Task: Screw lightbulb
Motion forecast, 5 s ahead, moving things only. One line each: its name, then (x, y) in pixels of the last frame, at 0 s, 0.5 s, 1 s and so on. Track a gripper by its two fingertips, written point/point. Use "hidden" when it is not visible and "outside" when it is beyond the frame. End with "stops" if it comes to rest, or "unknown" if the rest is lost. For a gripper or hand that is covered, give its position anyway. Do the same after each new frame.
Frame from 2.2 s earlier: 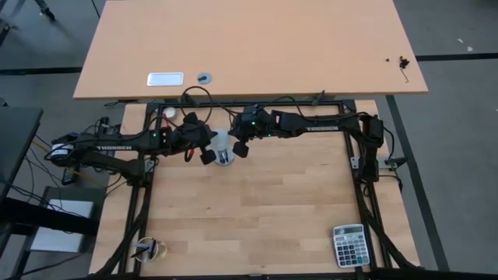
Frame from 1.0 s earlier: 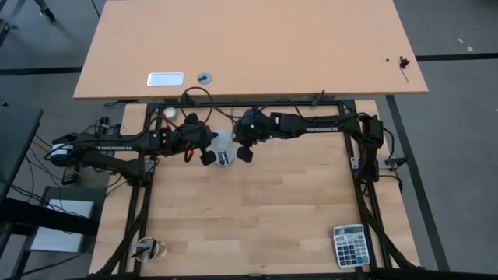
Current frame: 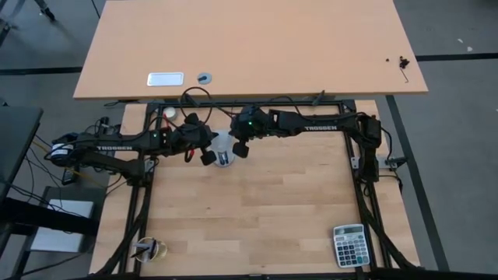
robot's left gripper: (217, 136)/(217, 136) (217, 136)/(217, 136) (218, 134)/(218, 134) (215, 130)/(215, 130) (208, 144)/(208, 144) (210, 148)/(210, 148) (211, 139)/(211, 139) (213, 137)/(213, 137) (216, 135)/(216, 135) stops
robot's right gripper: (229, 135)/(229, 135) (228, 142)/(228, 142) (227, 156)/(227, 155) (226, 147)/(226, 147) (229, 134)/(229, 133) (230, 134)/(230, 133) stops

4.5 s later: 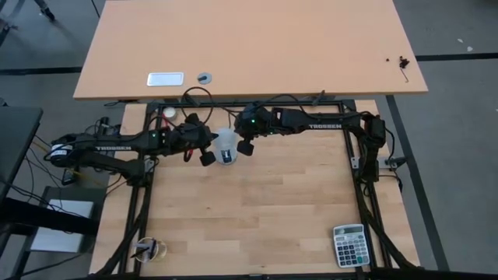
robot's right gripper: (235, 132)/(235, 131) (234, 134)/(234, 133) (233, 139)/(233, 139) (233, 152)/(233, 152) (233, 141)/(233, 140) (233, 140)/(233, 140) (232, 137)/(232, 136) (231, 135)/(231, 134) (231, 140)/(231, 140) (229, 155)/(229, 154) (231, 139)/(231, 138)

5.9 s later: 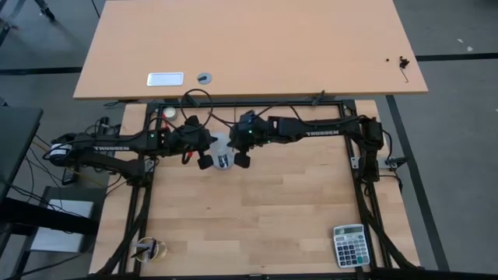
robot's right gripper: (227, 148)/(227, 148) (226, 151)/(226, 151) (227, 146)/(228, 146) (234, 145)/(234, 145) (227, 152)/(227, 151) (225, 153)/(225, 153) (226, 146)/(226, 145) (228, 140)/(228, 139) (235, 129)/(236, 128) (229, 145)/(229, 144) (228, 142)/(228, 142)

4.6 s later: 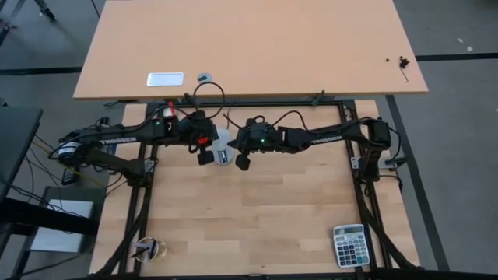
robot's left gripper: (218, 138)/(218, 138) (218, 139)/(218, 139) (219, 140)/(219, 140) (218, 130)/(218, 130) (211, 128)/(211, 128) (212, 129)/(212, 129) (212, 132)/(212, 132) (215, 139)/(215, 139) (215, 131)/(215, 131) stops
robot's right gripper: (228, 145)/(228, 144) (229, 140)/(229, 139) (235, 129)/(235, 128) (228, 140)/(229, 139) (227, 142)/(227, 141) (223, 144)/(224, 144) (226, 137)/(226, 136) (231, 129)/(232, 129) (229, 133)/(230, 133) (228, 139)/(228, 138) (227, 143)/(227, 142)

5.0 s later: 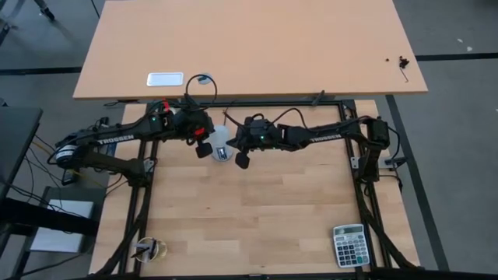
robot's right gripper: (227, 143)/(227, 142) (226, 143)/(227, 142) (227, 140)/(228, 139) (232, 128)/(232, 127) (227, 138)/(227, 138) (227, 138)/(227, 138) (232, 125)/(233, 125) (231, 131)/(231, 130) (226, 138)/(226, 137) (228, 131)/(228, 131) (232, 128)/(232, 128)

